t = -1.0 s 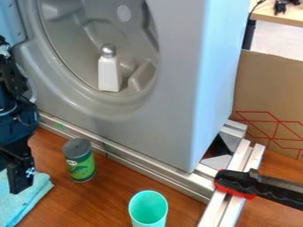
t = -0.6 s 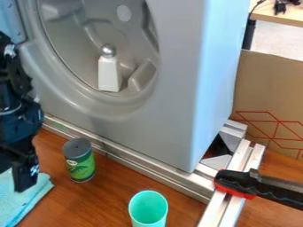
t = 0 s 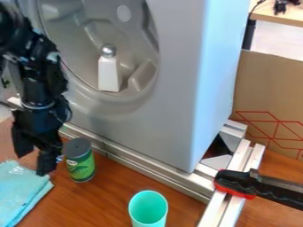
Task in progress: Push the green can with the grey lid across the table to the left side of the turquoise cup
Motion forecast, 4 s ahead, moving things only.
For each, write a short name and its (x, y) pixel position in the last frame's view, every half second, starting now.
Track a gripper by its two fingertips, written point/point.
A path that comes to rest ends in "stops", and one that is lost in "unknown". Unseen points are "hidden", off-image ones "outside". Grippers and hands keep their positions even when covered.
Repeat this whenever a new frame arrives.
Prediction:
green can with grey lid: (80, 161) (80, 161) (80, 161) (92, 170) (104, 180) (119, 199) (122, 203) stops
black robot gripper: (22, 156)/(41, 173) (28, 142)/(48, 159) (27, 134)/(47, 150) (45, 146)/(65, 161) (63, 159)/(82, 172) (68, 169)/(91, 181) (33, 142)/(61, 155) (22, 168)/(48, 186) (16, 183)/(40, 205)

